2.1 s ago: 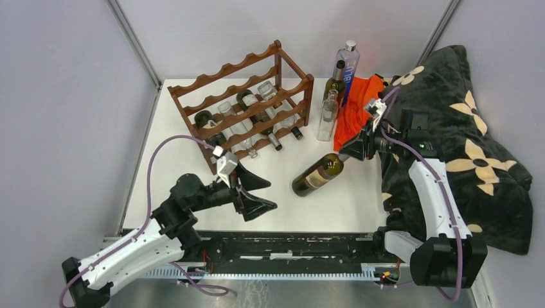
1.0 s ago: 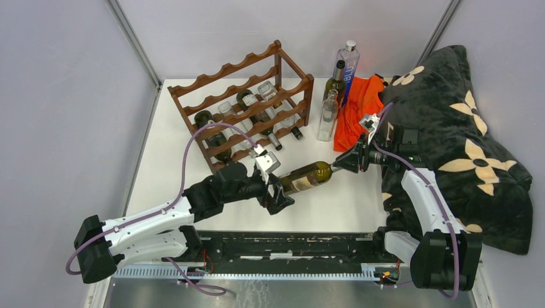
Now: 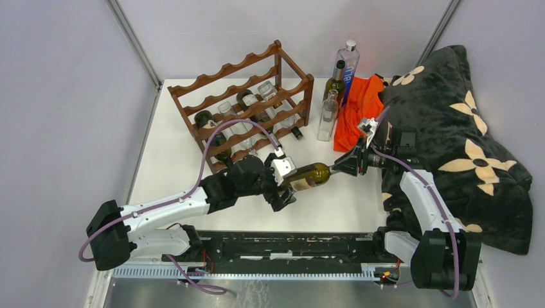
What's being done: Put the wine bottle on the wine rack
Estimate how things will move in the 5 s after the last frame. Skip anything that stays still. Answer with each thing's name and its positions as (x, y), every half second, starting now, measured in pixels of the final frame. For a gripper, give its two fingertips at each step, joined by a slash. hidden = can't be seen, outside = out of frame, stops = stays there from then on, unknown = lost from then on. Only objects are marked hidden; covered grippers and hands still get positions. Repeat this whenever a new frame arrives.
green wine bottle with cream label: (306, 177) (306, 177) (304, 177) (302, 178) (301, 179) (300, 182) (292, 193) (290, 200) stops
robot's left gripper: (285, 176)/(295, 199) (286, 174)/(295, 198) (291, 174)/(297, 199) (297, 168)/(302, 193) (301, 168)/(305, 192) (299, 173)/(302, 194) (290, 185)/(292, 206) (290, 191)/(290, 211) stops
robot's right gripper: (333, 166)/(335, 162) (333, 167)/(334, 162) (332, 168)/(334, 163) (331, 169)/(333, 164) (331, 169)/(332, 165) (331, 174)/(333, 167) (337, 182)/(340, 158) (328, 201)/(326, 176) (322, 203)/(320, 187) (320, 202)/(319, 190) (320, 201)/(319, 194)

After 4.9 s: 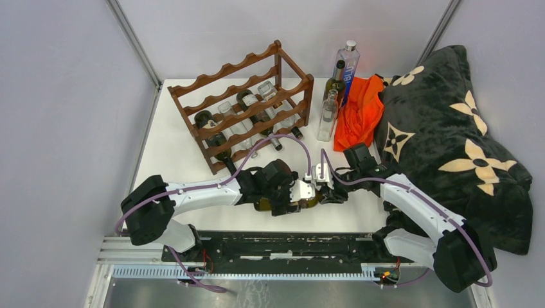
green wine bottle with cream label: (290, 200) (292, 199) (297, 192) (288, 185) (277, 169) (297, 147) (308, 132) (309, 124) (309, 118) stops
robot's left gripper: (289, 190)/(290, 211) (291, 188)/(293, 211) (292, 174)/(298, 200) (276, 130)/(296, 155) (238, 113)/(266, 127) (232, 111)/(259, 125) (235, 111)/(261, 126) (236, 110)/(260, 125) (240, 109)/(263, 125) (248, 89)/(268, 102) (251, 96)/(267, 107)
robot's right gripper: (320, 201)/(319, 194) (322, 203)/(322, 195) (325, 200)/(326, 193) (323, 198)/(323, 191) (304, 181)/(306, 174) (325, 160)/(329, 154) (330, 154)/(335, 149) (328, 145)/(334, 141) (328, 141)/(333, 137) stops

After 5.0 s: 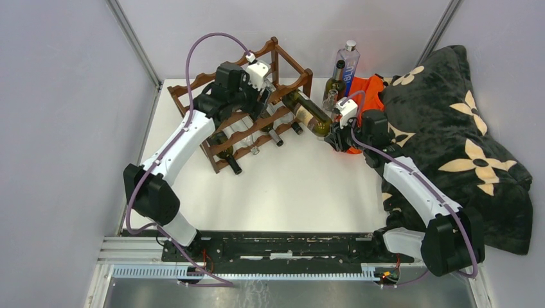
green wine bottle with cream label: (308, 115) (304, 113) (298, 107) (289, 101) (281, 95) (278, 90) (275, 86) stops
robot's left gripper: (251, 96)/(267, 107) (258, 105)/(262, 108) (259, 105)/(263, 109) (258, 107)/(261, 110) (257, 109)/(260, 112) (257, 109)/(260, 112) (257, 109)/(260, 112) (257, 109)/(260, 112) (257, 109)/(260, 112) (257, 109)/(260, 112) (253, 104)/(263, 113)
robot's right gripper: (326, 137)/(332, 133) (320, 136)/(326, 132) (313, 129)/(319, 125) (306, 125)/(312, 120) (299, 118)/(305, 113) (297, 111)/(302, 107) (291, 107)/(297, 103) (290, 108)/(295, 104) (287, 106)/(293, 102) (283, 105)/(295, 96) (283, 102)/(298, 87)

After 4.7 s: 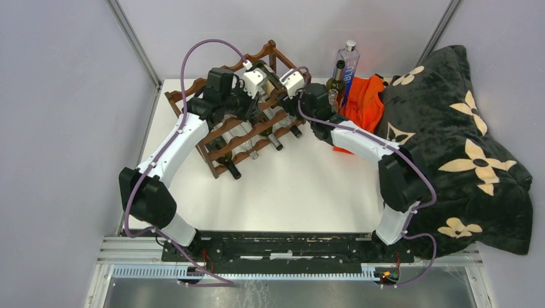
robot's left gripper: (257, 109)/(260, 112) (248, 96)/(263, 109) (241, 92)/(262, 102) (314, 104)/(340, 112) (326, 98)/(356, 104) (289, 111)/(317, 131) (256, 102)/(282, 117) (260, 112)/(283, 130) (262, 114)/(284, 133) (259, 113)/(282, 132) (257, 111)/(280, 131)
robot's right gripper: (285, 103)/(298, 92) (283, 121)/(294, 100) (305, 161)/(310, 135) (318, 172)/(321, 147) (320, 173)/(323, 148) (321, 173)/(325, 148) (323, 172)/(327, 147) (325, 172)/(329, 147) (326, 172)/(330, 147) (328, 156)/(334, 131) (329, 140)/(338, 115)

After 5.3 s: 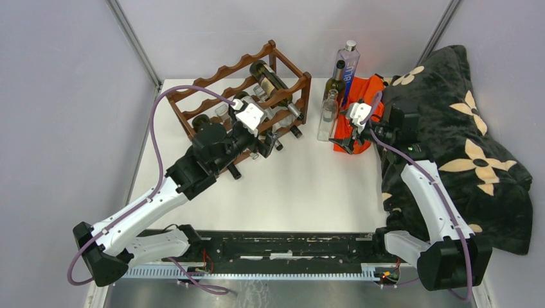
clear glass bottle: (328, 117) (328, 117) (328, 117) (328, 117) (328, 117) (328, 117) (328, 117) (327, 120) (329, 134) (319, 163) (315, 173)
robot's right gripper: (330, 138)/(339, 113) (330, 138)/(340, 114) (330, 137)/(342, 113) (334, 123)/(347, 100) (328, 105)/(344, 90) (324, 102)/(336, 94) (325, 98)/(332, 94) (328, 98)/(334, 94) (334, 110)/(340, 106) (326, 138)/(330, 133) (324, 148)/(326, 142)

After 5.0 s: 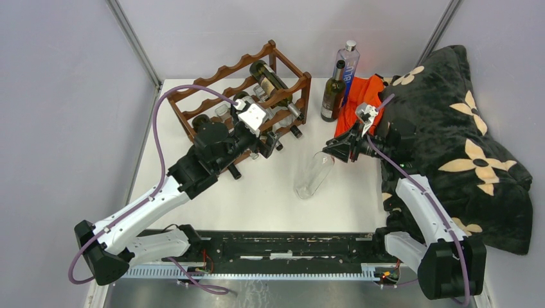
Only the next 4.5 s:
robot's left gripper: (259, 112)/(281, 132) (260, 113)/(282, 132) (269, 113)/(290, 134) (285, 160)/(300, 179) (287, 185)/(300, 205) (291, 189)/(302, 210) (298, 181)/(312, 202) (296, 168)/(311, 187) (304, 180)/(311, 193) (301, 183)/(308, 197)
robot's right gripper: (324, 148)/(326, 143) (324, 149)/(327, 144) (325, 149)/(327, 144) (327, 151)/(330, 146) (331, 152)/(333, 146) (331, 153)/(333, 148) (331, 153)/(333, 148) (330, 154)/(333, 149) (330, 155)/(332, 150) (330, 159)/(334, 147)

